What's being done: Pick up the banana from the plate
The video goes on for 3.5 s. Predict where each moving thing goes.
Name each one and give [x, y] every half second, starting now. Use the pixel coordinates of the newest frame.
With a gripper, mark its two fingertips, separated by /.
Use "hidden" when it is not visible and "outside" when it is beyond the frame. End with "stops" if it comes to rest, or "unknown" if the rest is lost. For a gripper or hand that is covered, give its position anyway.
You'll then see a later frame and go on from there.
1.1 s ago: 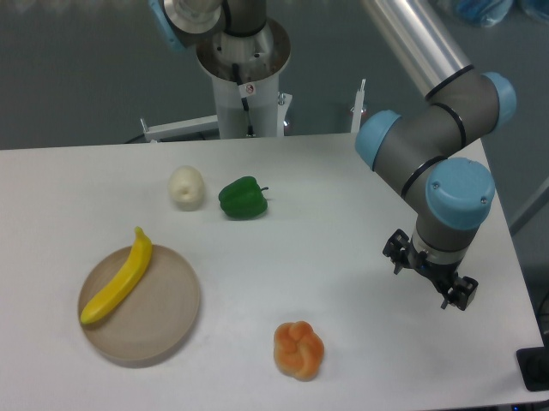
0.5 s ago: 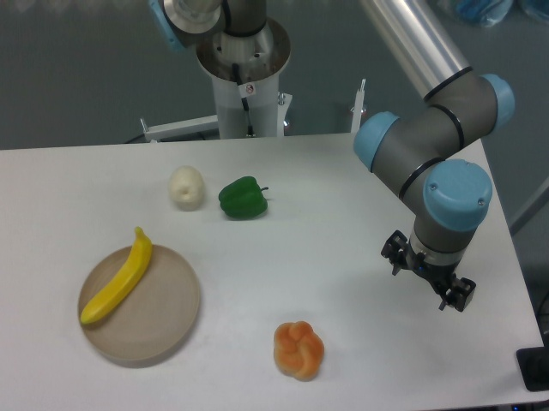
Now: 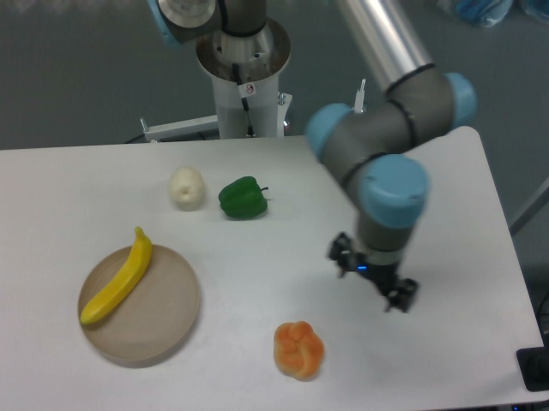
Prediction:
yellow banana: [119, 279] [119, 279] [119, 279] [119, 279] [148, 280] [195, 281] [308, 285] [371, 288]
gripper: [398, 306]/[356, 274] [237, 301]/[196, 274] [146, 289]/[108, 265] [139, 297]/[102, 275] [121, 288]/[121, 288] [192, 292]/[192, 292] [319, 293]/[318, 293] [395, 295]/[393, 294]

